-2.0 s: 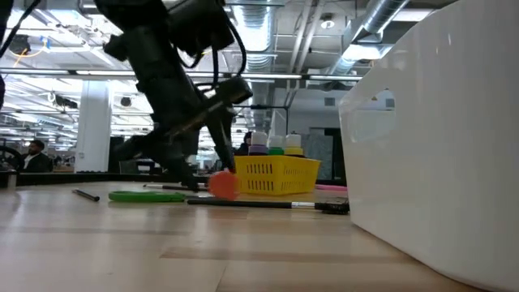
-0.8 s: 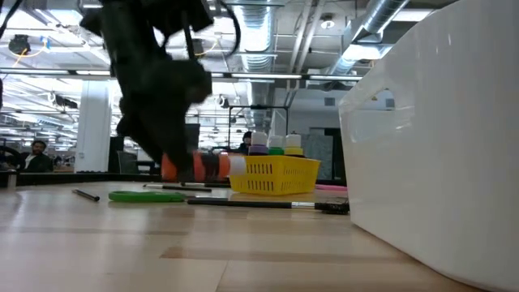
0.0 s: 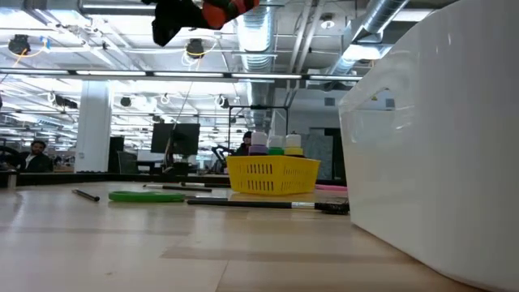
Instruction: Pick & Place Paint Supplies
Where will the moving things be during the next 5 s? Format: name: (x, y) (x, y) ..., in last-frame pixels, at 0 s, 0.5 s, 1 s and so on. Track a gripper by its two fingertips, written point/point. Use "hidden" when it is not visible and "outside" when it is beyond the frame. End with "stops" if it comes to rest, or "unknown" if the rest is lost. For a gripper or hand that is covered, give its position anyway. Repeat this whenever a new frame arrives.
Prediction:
orange paint bottle with white cap: (234, 6) hidden hidden hidden hidden hidden hidden (284, 6) (281, 32) (278, 68) (276, 98)
robot's left gripper: (223, 26)/(227, 8) outside outside outside outside outside outside (232, 10)/outside (189, 26)/(193, 12) (170, 38)/(172, 26) (166, 51)/(168, 41)
robot's right gripper: outside outside outside outside outside outside outside outside (272, 22)/(275, 30) (276, 61)/(282, 68) (272, 81)/(281, 86)

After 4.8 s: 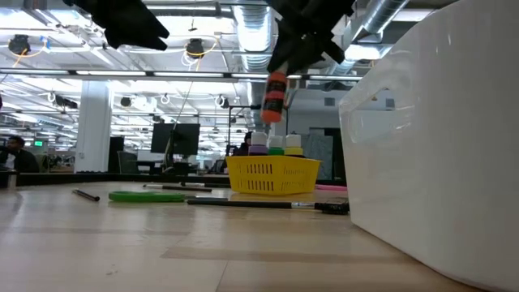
orange paint bottle with white cap: (276, 92) (277, 110) (278, 128) (279, 145) (275, 152) (274, 158) stops
robot's left gripper: (167, 48)/(169, 37) (166, 54)/(168, 44) (166, 54)/(168, 44) (166, 53)/(168, 43) (166, 53)/(168, 43) (166, 53)/(168, 44) (166, 53)/(168, 43) (166, 53)/(168, 43) (165, 54)/(168, 44) (159, 65)/(161, 57) (159, 65)/(161, 58)
robot's right gripper: (271, 80)/(279, 84) (275, 104)/(284, 107) (277, 117)/(285, 120) (271, 134)/(279, 136) (267, 138)/(274, 139) (266, 146)/(273, 147) (267, 148)/(273, 149) (266, 149)/(277, 150) (277, 92)/(286, 98) (301, 42)/(309, 52) (306, 44)/(315, 55)

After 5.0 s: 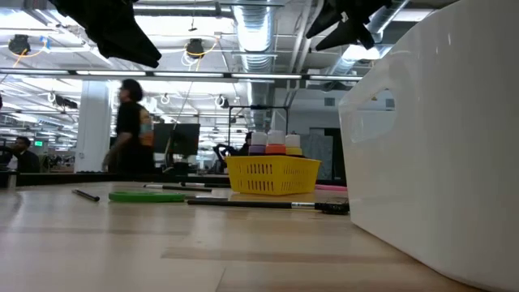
robot's left gripper: (159, 65)/(161, 58) (157, 65)/(156, 55) (126, 51)/(113, 25) (89, 74)/(62, 57) (111, 125)/(95, 124) (106, 166)/(94, 170) (52, 171)/(79, 170) (57, 176)/(90, 176) (66, 194)/(98, 193) (68, 192)/(91, 191) (82, 190)/(83, 190)
robot's right gripper: (306, 44)/(315, 55) (306, 32)/(314, 44) (303, 12)/(308, 30) outside/(307, 20) outside stops

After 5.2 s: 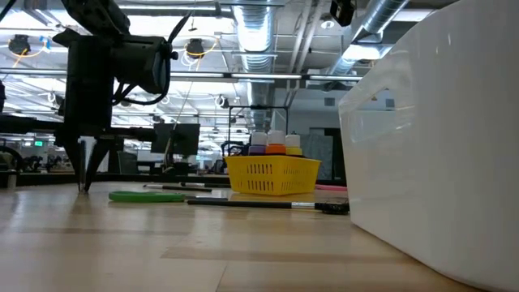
robot's left gripper: (84, 190)/(84, 190) (137, 149)/(137, 149) (223, 44)/(223, 44) outside outside outside outside outside outside outside outside

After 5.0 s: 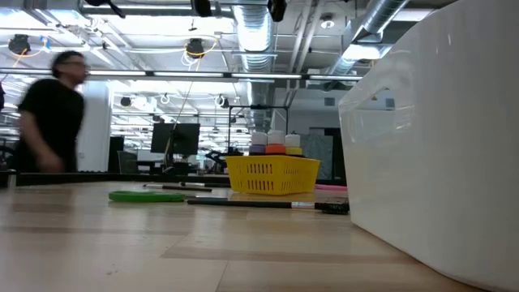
dark pencil: hidden hidden hidden hidden (298, 58) (309, 55) hidden hidden hidden hidden hidden
robot's left gripper: outside outside outside outside outside outside (225, 1)/outside (225, 4)/outside (223, 14)/(224, 9) stops
robot's right gripper: outside outside outside outside (266, 32)/(266, 33) (341, 92)/(341, 93) (434, 54)/(434, 55) (499, 83)/(500, 84) (485, 109)/(486, 109) (495, 153)/(496, 154) (490, 178)/(490, 179)

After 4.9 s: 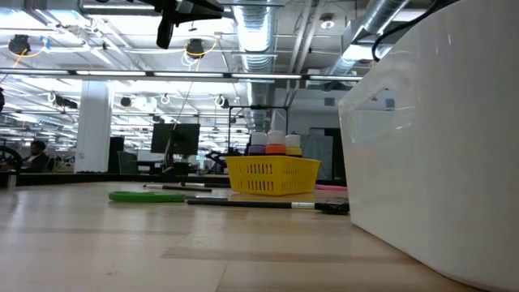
robot's left gripper: (222, 15)/(224, 10) (222, 14)/(224, 10) (223, 14)/(224, 10) (222, 12)/(222, 7) (213, 37)/(220, 26) (203, 88)/(203, 89) (191, 131)/(184, 133) (161, 170)/(152, 171) (155, 180)/(145, 181) (145, 187)/(135, 189) (146, 188)/(135, 189)
robot's right gripper: (496, 178)/(497, 179) (481, 177)/(483, 178) (482, 177)/(484, 178) (423, 108)/(425, 114) (380, 24)/(380, 31) (377, 12)/(377, 19) outside/(375, 5) stops

